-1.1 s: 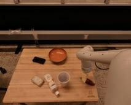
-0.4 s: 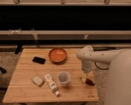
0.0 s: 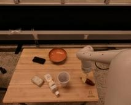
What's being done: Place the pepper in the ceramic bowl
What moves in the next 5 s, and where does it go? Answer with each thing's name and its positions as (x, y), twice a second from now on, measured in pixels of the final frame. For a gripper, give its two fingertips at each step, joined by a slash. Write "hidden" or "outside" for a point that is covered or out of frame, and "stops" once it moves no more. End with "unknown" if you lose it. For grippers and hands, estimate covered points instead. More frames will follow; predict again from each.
dark red pepper: (89, 82) (89, 82) (89, 82) (89, 82) (89, 82) (89, 82) (89, 79) (83, 72) (77, 64) (70, 59) (63, 55)
robot's right gripper: (84, 81)/(92, 72) (84, 81)/(92, 72) (84, 82)/(91, 73) (83, 84)/(90, 74) (83, 85)/(90, 76) (86, 83)/(89, 79) (87, 80)/(88, 78) (82, 71)/(84, 70) (75, 65)/(76, 63) (68, 59)/(69, 57) (61, 55)/(62, 54)

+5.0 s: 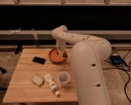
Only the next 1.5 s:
dark red pepper: (63, 55) (60, 54) (59, 55) (58, 59)
robot's right gripper: (61, 55)/(62, 54) (58, 57)/(60, 51) (57, 59)/(60, 50) (57, 59)/(60, 50)

